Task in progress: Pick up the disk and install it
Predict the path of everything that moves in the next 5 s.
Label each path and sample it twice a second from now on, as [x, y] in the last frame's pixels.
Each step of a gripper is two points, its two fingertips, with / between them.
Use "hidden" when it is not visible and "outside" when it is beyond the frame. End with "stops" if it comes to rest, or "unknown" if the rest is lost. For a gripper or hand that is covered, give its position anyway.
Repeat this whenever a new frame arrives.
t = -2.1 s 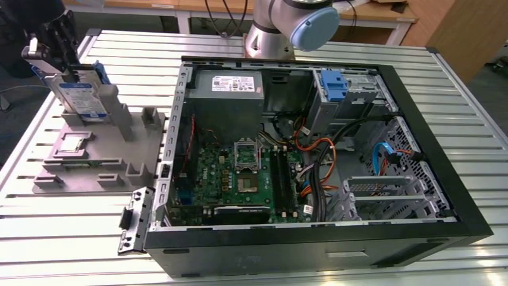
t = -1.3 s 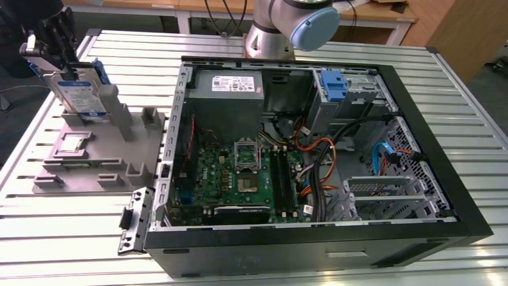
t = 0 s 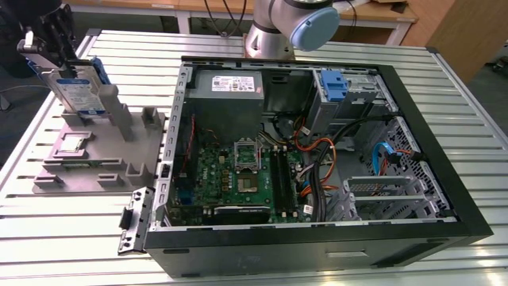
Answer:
hard drive in blue caddy: [79, 89] [77, 86] [76, 84] [75, 82] [75, 81] [75, 81] [75, 81] [73, 79] [71, 75] [69, 71] [67, 66]
gripper: [77, 74]/[73, 84] [75, 71]/[71, 80] [74, 69]/[70, 78] [73, 66]/[68, 75] [72, 65]/[68, 74] [72, 65]/[68, 74] [72, 65]/[68, 74] [71, 63]/[67, 72] [69, 59]/[64, 68] [66, 54]/[61, 63] [63, 49]/[58, 58]

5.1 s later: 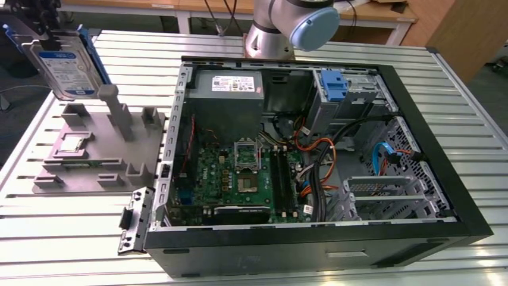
hard drive in blue caddy: [67, 65] [65, 63] [64, 61] [64, 60] [63, 58] [62, 56] [61, 53] [60, 50] [59, 47] stops
gripper: [63, 48]/[58, 57] [61, 43]/[55, 52] [60, 42]/[55, 51] [60, 42]/[55, 51] [59, 40]/[54, 50] [58, 38]/[52, 47] [56, 35]/[50, 44] [54, 31]/[48, 40] [51, 26]/[46, 36] stops

